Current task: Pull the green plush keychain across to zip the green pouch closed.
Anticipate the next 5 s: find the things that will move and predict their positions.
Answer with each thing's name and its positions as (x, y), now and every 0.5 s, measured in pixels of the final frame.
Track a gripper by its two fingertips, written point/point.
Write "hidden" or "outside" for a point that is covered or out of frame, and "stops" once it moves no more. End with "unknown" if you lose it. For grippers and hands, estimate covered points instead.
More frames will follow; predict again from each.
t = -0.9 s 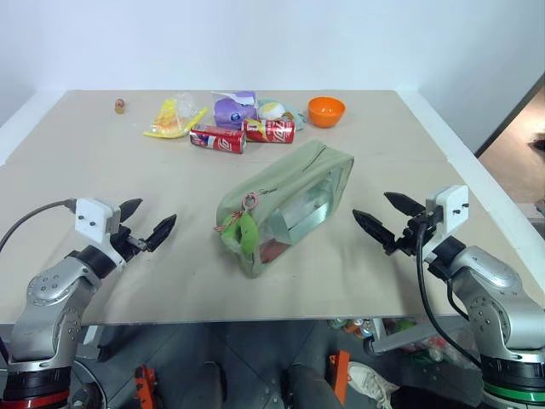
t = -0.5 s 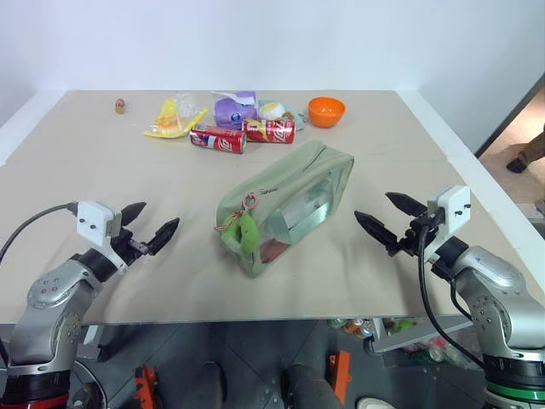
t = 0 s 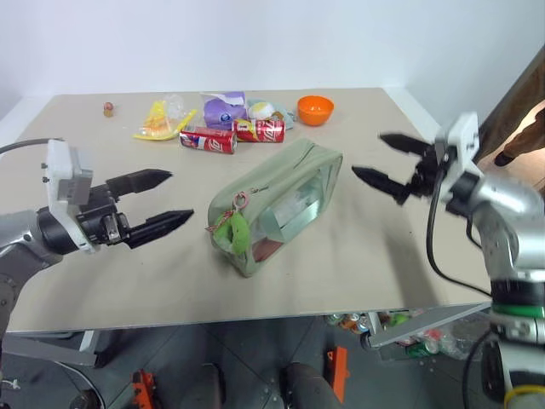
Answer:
green plush keychain: (232, 231) (235, 231) (234, 231) (233, 231) (229, 225) (209, 199) (200, 196) (196, 193) (195, 192) (196, 189) (196, 185)
left gripper: (173, 174)/(194, 211) (211, 187)/(229, 228) (209, 181)/(229, 221) (209, 179)/(230, 219) (212, 176)/(232, 217) (210, 177)/(230, 216) (206, 178)/(226, 216) (204, 175)/(224, 212) (206, 175)/(225, 212) (202, 175)/(218, 204) (197, 178)/(206, 194)
right gripper: (378, 136)/(351, 167) (322, 133)/(311, 166) (322, 144)/(319, 156) (333, 138)/(329, 153) (330, 149)/(324, 175) (331, 161)/(327, 169) (338, 182)/(333, 190) (341, 187)/(334, 199) (346, 190)/(334, 206) (344, 196)/(336, 205) (345, 198)/(338, 206)

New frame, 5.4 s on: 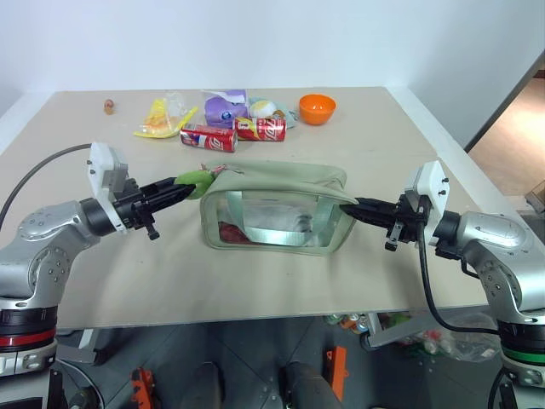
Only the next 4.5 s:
green zippered pouch: (278, 207) (276, 209) (275, 208) (274, 207) (273, 207) (277, 207) (281, 207) (283, 208) (284, 204) (285, 198)
green plush keychain: (196, 181) (272, 157) (265, 168) (257, 168) (255, 167) (258, 166) (261, 165) (261, 162) (312, 129) (389, 153)
left gripper: (192, 181)/(197, 186) (272, 155)/(276, 160) (265, 159)/(270, 182) (214, 172)/(224, 195) (209, 182)/(216, 194) (214, 185)/(219, 192) (218, 186)/(223, 190) (220, 187)/(225, 191) (220, 181)/(225, 185) (222, 179)/(227, 182)
right gripper: (346, 199)/(339, 206) (344, 199)/(337, 206) (343, 199)/(337, 207) (341, 197)/(334, 205) (341, 197)/(333, 204) (308, 172)/(296, 199) (271, 152)/(255, 195) (262, 159)/(255, 175) (308, 125)/(307, 135) (386, 149)/(383, 156)

